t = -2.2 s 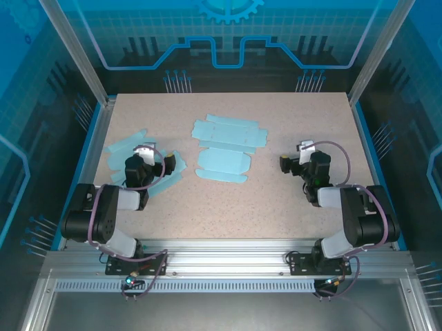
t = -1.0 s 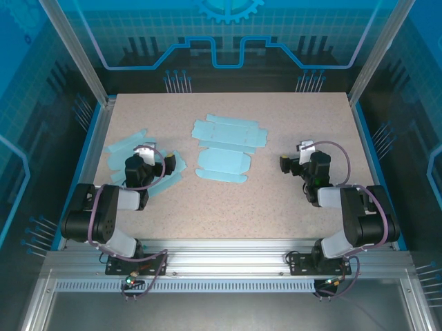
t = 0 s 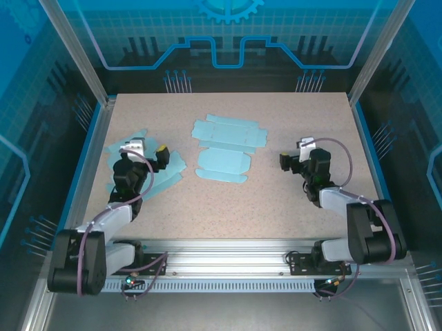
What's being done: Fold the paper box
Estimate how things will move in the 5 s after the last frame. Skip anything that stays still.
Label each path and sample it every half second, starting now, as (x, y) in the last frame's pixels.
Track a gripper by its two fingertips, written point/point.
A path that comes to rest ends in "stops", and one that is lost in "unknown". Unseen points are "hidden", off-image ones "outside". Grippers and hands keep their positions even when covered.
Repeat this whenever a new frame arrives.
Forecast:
light blue paper box: (227, 147) (227, 147) (227, 147) (227, 147) (227, 147) (227, 147) (223, 146) (235, 145) (251, 143) (248, 138) (243, 132)
robot's left gripper: (139, 145)/(163, 145) (152, 137)/(174, 136) (189, 141)/(210, 143) (197, 149)/(217, 150) (203, 153)/(219, 154) (200, 153)/(215, 153) (202, 158)/(215, 157) (204, 152)/(218, 151) (190, 129)/(209, 127) (187, 113)/(206, 115) (198, 102)/(209, 110)
robot's right gripper: (285, 153)/(308, 149) (295, 153)/(321, 155) (293, 162)/(317, 169) (277, 168)/(298, 177) (267, 168)/(283, 176) (243, 159)/(255, 164) (238, 160)/(245, 162) (249, 155)/(250, 155) (265, 152)/(265, 152) stops

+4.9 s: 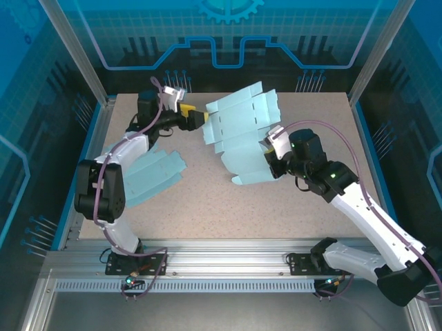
light blue paper box: (245, 132) (239, 134) (233, 134) (232, 135) (230, 142) (221, 161) (219, 177) (220, 170) (218, 168) (225, 167) (228, 167)
robot's left gripper: (195, 109)/(208, 115) (201, 105)/(210, 113) (200, 107)/(207, 115) (203, 110)/(206, 116) (204, 112)/(205, 113) (211, 124)/(211, 124) (219, 133)/(219, 133) (220, 128)/(221, 128) (217, 124)/(218, 125) (213, 115)/(217, 130) (220, 124)/(222, 138)
robot's right gripper: (267, 153)/(268, 153) (263, 155)/(263, 155) (260, 155)/(260, 154) (258, 156)/(258, 155) (258, 160)/(259, 160) (264, 163)/(276, 160) (268, 157)/(282, 156) (252, 150)/(262, 148) (245, 151)/(246, 151) (247, 148)/(248, 148) (248, 148)/(249, 148)

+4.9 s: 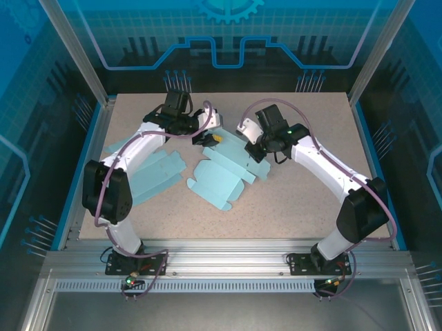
light blue paper box: (228, 167) (231, 168) (244, 169) (252, 168) (252, 162) (251, 162) (252, 166) stops
robot's left gripper: (220, 125)/(222, 139) (223, 131)/(224, 137) (231, 141)/(231, 142) (236, 143)/(236, 143) (237, 137)/(237, 137) (236, 138)/(236, 138) (236, 141)/(236, 141) (238, 144)/(238, 145) stops
robot's right gripper: (248, 148)/(249, 148) (248, 149)/(249, 148) (261, 150)/(272, 143) (281, 140)/(298, 145) (271, 129)/(286, 135) (261, 131)/(275, 135) (258, 137)/(264, 140) (265, 147)/(277, 152) (277, 164)/(288, 168) (275, 160)/(286, 164) (271, 154)/(282, 157)

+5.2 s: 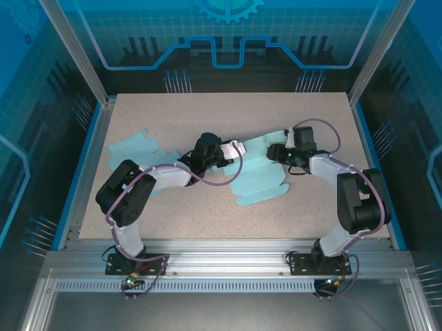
robot's right gripper: (269, 153)/(279, 155) (264, 151)/(270, 153) (264, 160)/(272, 162) (287, 151)/(297, 155) (296, 136)/(302, 140) (278, 144)/(284, 148) (277, 151)/(283, 155) (272, 153)/(280, 156) (268, 154)/(278, 157) stops

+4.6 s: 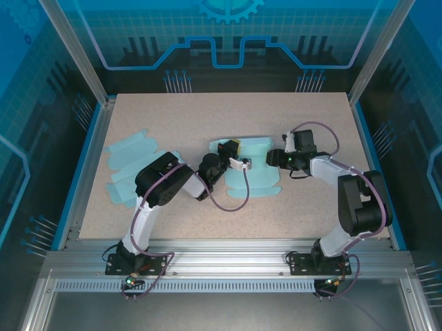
robot's left gripper: (239, 142)/(239, 142) (239, 142)/(239, 142) (239, 142)/(239, 142) (240, 139)/(241, 147) (241, 128)/(250, 145) (207, 116)/(233, 125) (174, 127)/(198, 125) (194, 144)/(216, 140) (201, 152)/(223, 149) stops
robot's right gripper: (268, 159)/(279, 160) (265, 157)/(276, 159) (265, 155)/(274, 155) (267, 152)/(270, 151) (268, 149)/(269, 149) stops

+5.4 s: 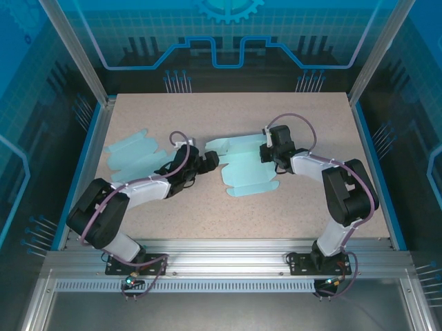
robot's left gripper: (194, 162)/(214, 156) (211, 168)/(226, 161) (221, 162)/(232, 157) (227, 153)/(237, 150) (228, 155)/(238, 153) (218, 162)/(232, 162) (175, 146)/(191, 143) (183, 152)/(197, 149) (200, 150)/(214, 149) (204, 159)/(219, 158) (211, 155)/(226, 158)

